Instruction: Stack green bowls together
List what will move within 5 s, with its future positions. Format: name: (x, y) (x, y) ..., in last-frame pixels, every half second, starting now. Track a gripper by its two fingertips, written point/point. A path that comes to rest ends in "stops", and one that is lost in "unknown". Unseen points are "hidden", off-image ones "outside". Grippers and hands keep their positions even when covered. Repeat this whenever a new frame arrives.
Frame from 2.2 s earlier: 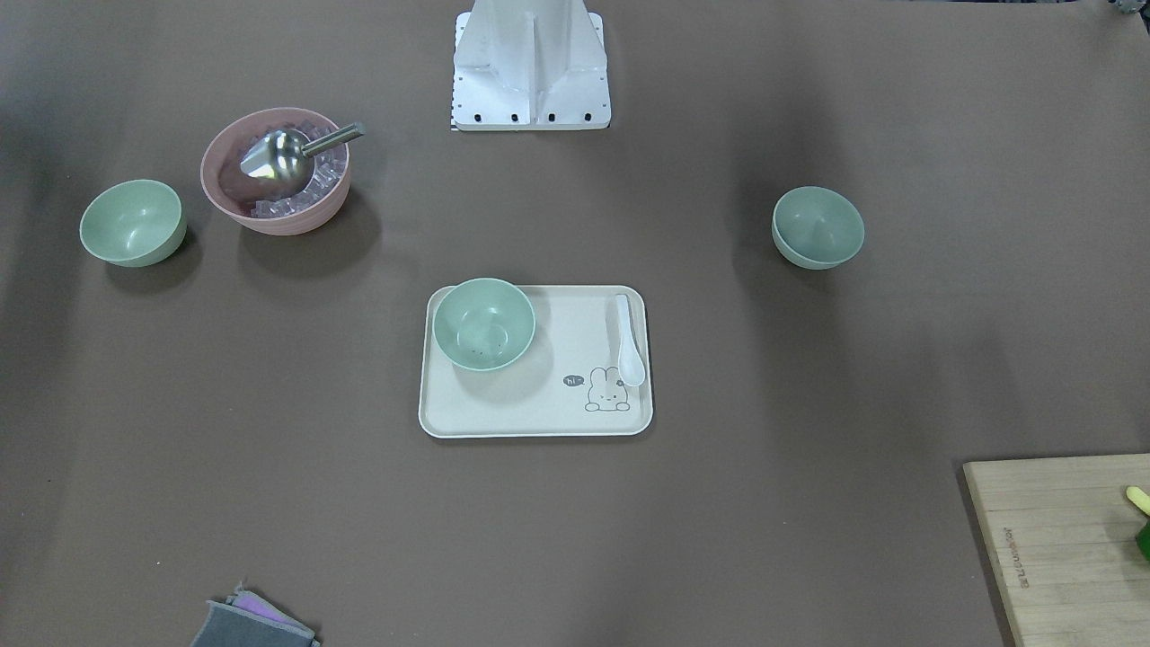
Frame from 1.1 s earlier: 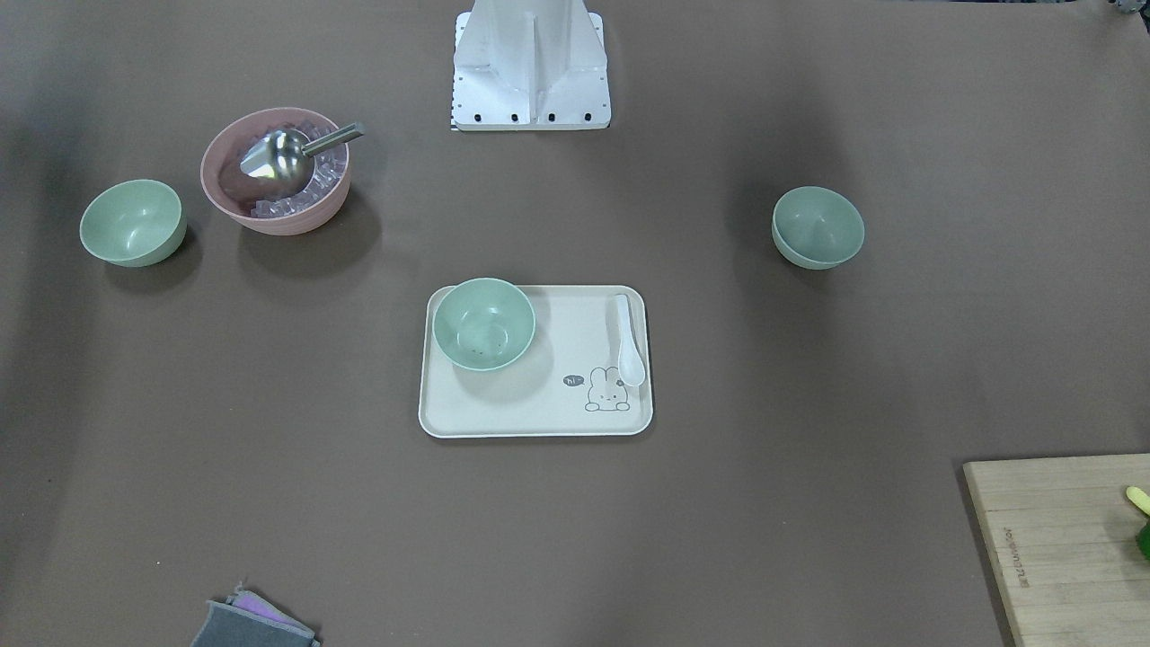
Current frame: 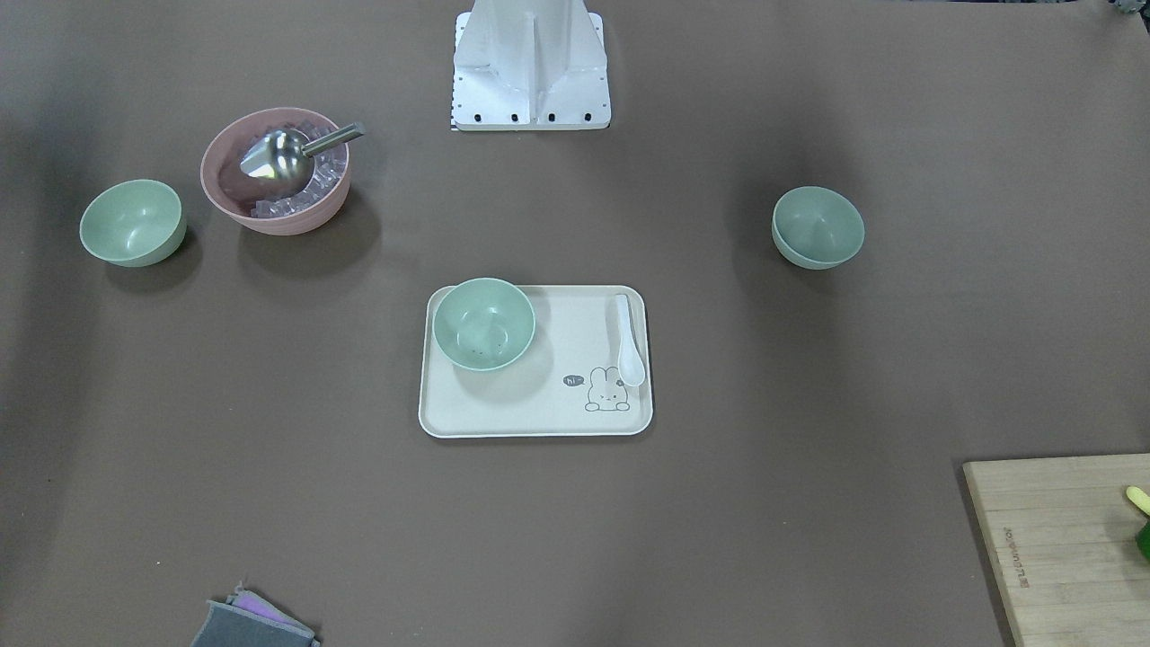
green bowl: (818, 228) (818, 228) (818, 228) (818, 228) (818, 228) (813, 225) (805, 222) (728, 240) (651, 258) (574, 288) (512, 311)
robot's left gripper: outside outside/(1097, 179) (1012, 221)/(957, 211) (923, 225)/(869, 216) (880, 233)/(844, 226) (861, 232)/(859, 232) (851, 225)/(849, 224) (804, 234)/(803, 234) (708, 248)/(706, 248) (617, 281)/(615, 281) (557, 289)/(555, 290)

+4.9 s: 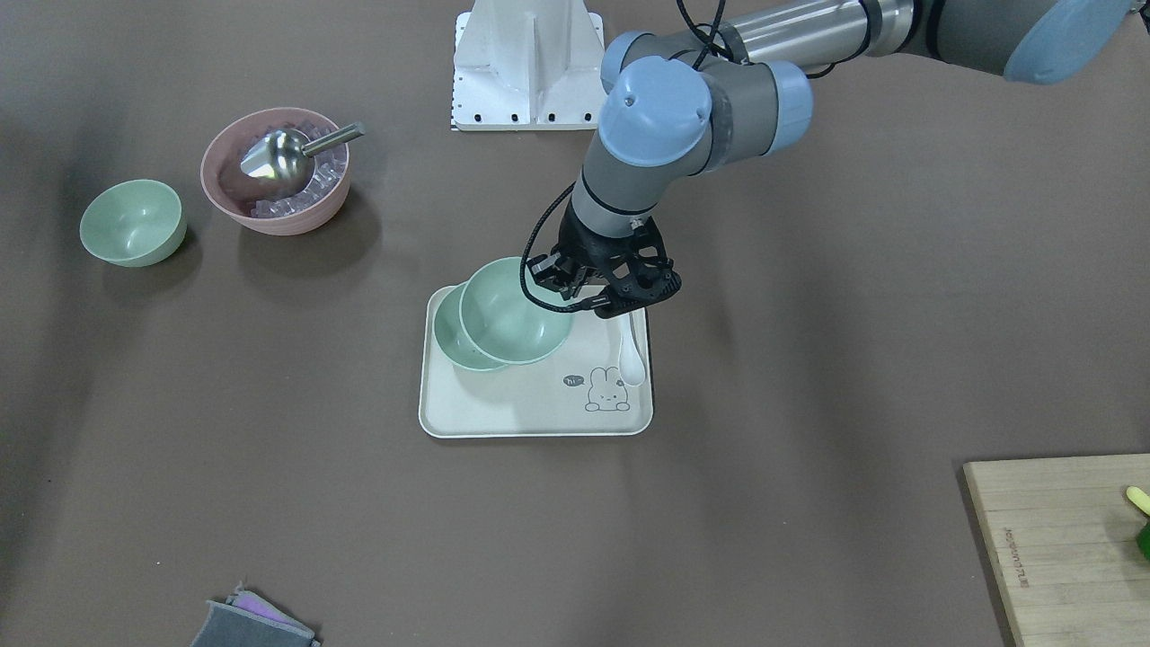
green bowl: (516, 311) (501, 313) (487, 315) (477, 317) stops
robot's left gripper: (570, 292)/(568, 293) (541, 285)/(539, 285) (526, 290)/(524, 291) (526, 293)/(524, 294) (528, 298)/(526, 299) (528, 302)/(526, 303) (529, 303)/(527, 303) (528, 302)/(526, 303) (538, 293)/(509, 302) (619, 261)/(559, 271) (795, 244)/(731, 241)

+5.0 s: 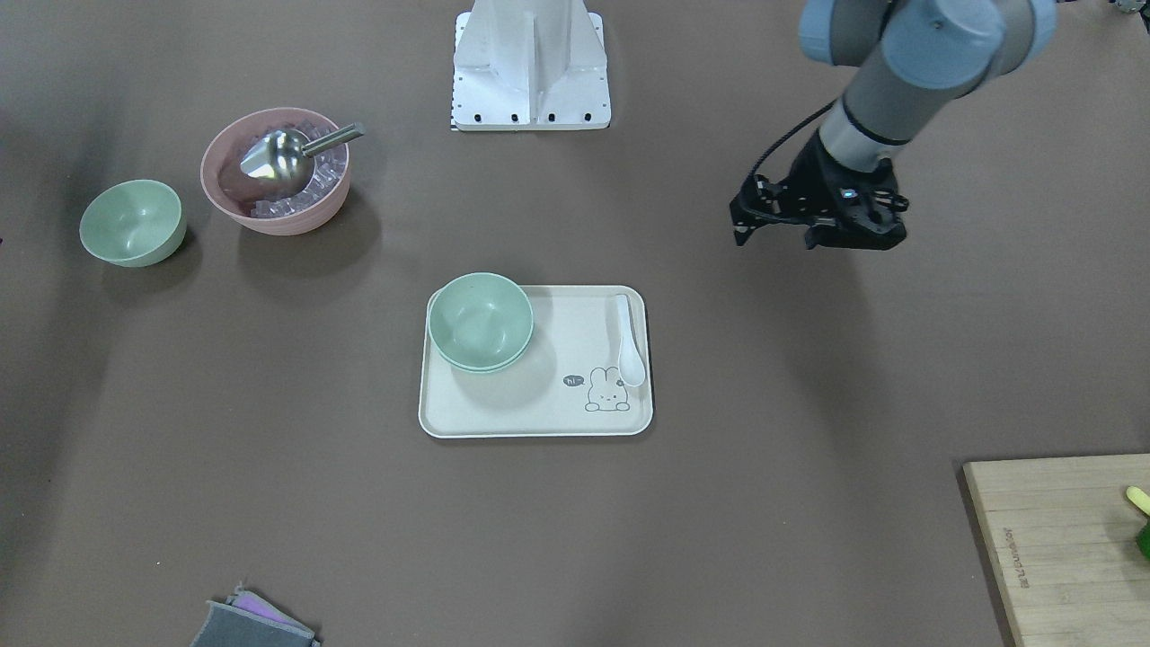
green bowl: (133, 223) (133, 223) (133, 223) (133, 223) (130, 223) (132, 228) (164, 268) (197, 309) (232, 331) (274, 326) (374, 311)
robot's left gripper: (798, 244)/(735, 241) (1000, 261)/(930, 244) (1083, 255)/(1011, 235) (1085, 254)/(1013, 234) (1085, 254)/(1013, 234) (1085, 254)/(1013, 234) (1085, 254)/(1013, 234) (1086, 253)/(1014, 233) (1088, 251)/(1016, 231) (1098, 251)/(1025, 232) outside/(1113, 213)
robot's right gripper: outside (34, 228)/outside (78, 233)/(16, 235) (98, 226)/(45, 230) (96, 228)/(75, 229) (91, 229)/(87, 229) (89, 258)/(85, 258) (124, 322)/(120, 321) (193, 326)/(189, 325) (224, 320)/(220, 320) (318, 303)/(314, 303)

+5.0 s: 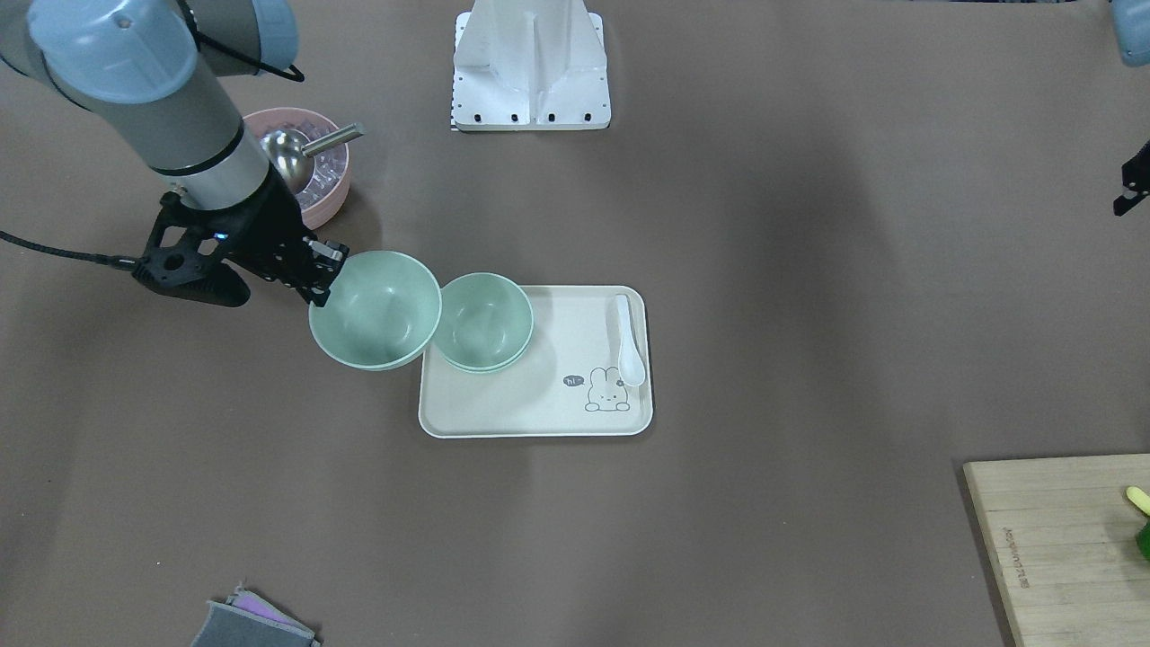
green bowl: (376, 311) (431, 299) (480, 289) (486, 304) (486, 310) stops
robot's left gripper: outside/(1116, 212) outside stops
robot's right gripper: (320, 303)/(316, 302) (408, 282)/(405, 281) (434, 277)/(431, 276) (442, 295)/(439, 294) (441, 303)/(438, 302) (439, 305)/(436, 304) (439, 305)/(436, 305) (442, 304)/(438, 303) (444, 307)/(441, 306) (449, 310)/(445, 309) (459, 308)/(427, 303)

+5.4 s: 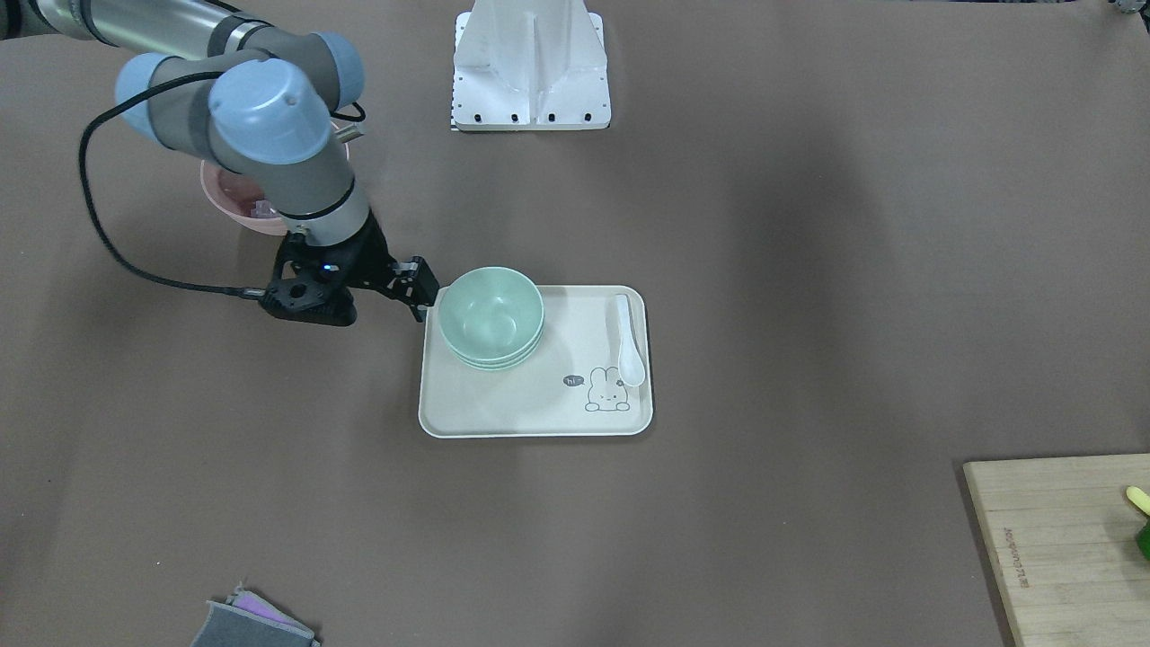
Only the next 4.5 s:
robot's right gripper: (421, 318)/(355, 310) (236, 328)/(155, 330) outside outside outside outside stops

